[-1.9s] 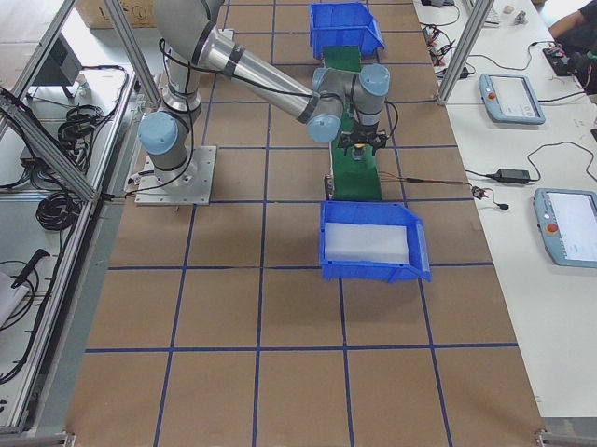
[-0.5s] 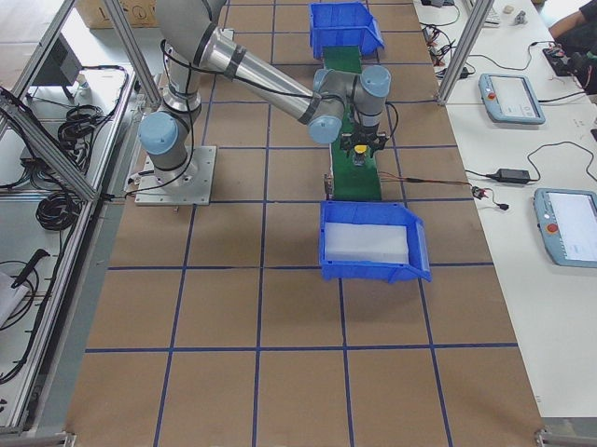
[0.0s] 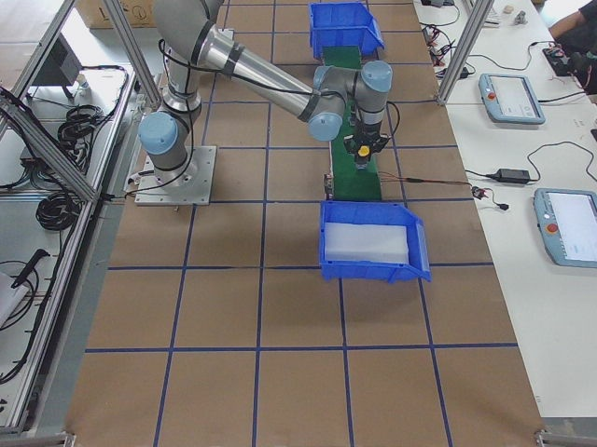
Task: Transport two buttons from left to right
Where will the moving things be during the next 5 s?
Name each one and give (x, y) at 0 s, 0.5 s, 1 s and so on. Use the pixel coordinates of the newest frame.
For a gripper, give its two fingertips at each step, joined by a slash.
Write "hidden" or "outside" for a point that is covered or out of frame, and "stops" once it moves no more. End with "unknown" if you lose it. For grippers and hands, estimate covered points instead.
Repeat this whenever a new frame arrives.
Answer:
yellow push button: (363, 156) (383, 170) (379, 206) (372, 245) stops
red push button: (354, 114) (355, 116) (355, 119) (355, 121) (356, 123) (356, 126) (357, 128) (357, 130) (357, 133) stops
robot gripper: (356, 156)/(369, 156) (377, 169)/(391, 169) (373, 205)/(387, 205) (366, 244)/(380, 244) (362, 246)/(383, 245) (358, 246)/(386, 245) (358, 227)/(389, 225) (361, 188)/(391, 186) (363, 161)/(391, 158) (358, 160)/(387, 158) (354, 159)/(382, 157)

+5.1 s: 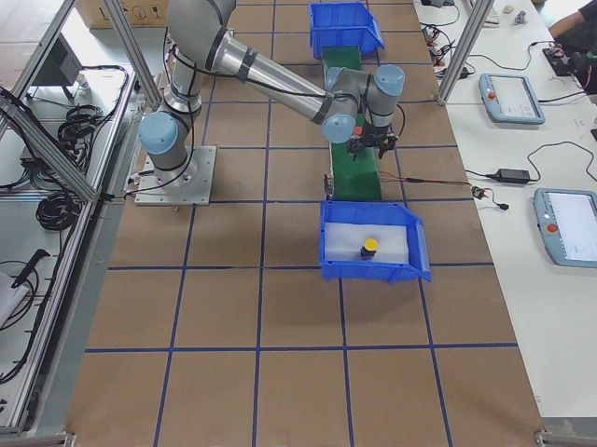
red push button: (357, 138) (358, 142) (358, 145) (359, 149) (359, 151) (361, 154) (363, 156) (364, 158) (373, 175) (384, 195) (383, 210)
robot gripper: (354, 158)/(382, 157) (352, 158)/(381, 157) (351, 157)/(380, 157) (351, 157)/(379, 157) (351, 157)/(379, 157) (353, 157)/(377, 158) (356, 157)/(375, 159) (359, 157)/(372, 159) (368, 175)/(381, 176) (377, 195)/(392, 196) (376, 210)/(391, 211)

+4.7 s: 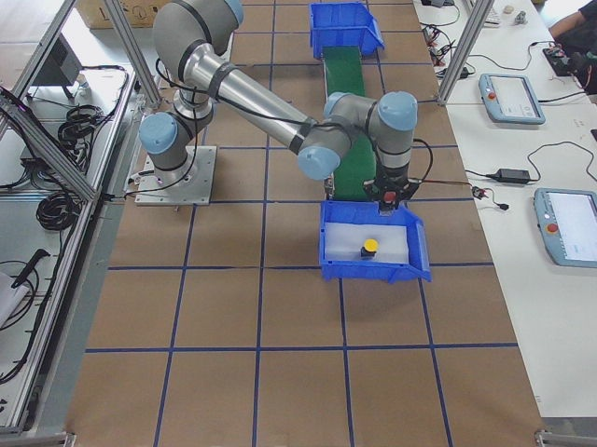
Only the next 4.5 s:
red push button: (387, 202) (381, 214) (374, 226) (370, 227) stops
robot gripper: (381, 202)/(396, 203) (374, 214)/(389, 215) (368, 227)/(382, 227) (363, 230)/(380, 230) (362, 218)/(391, 220) (361, 184)/(395, 192) (360, 141)/(392, 154) (355, 112)/(379, 121) (348, 90)/(361, 90) (342, 73)/(347, 65)

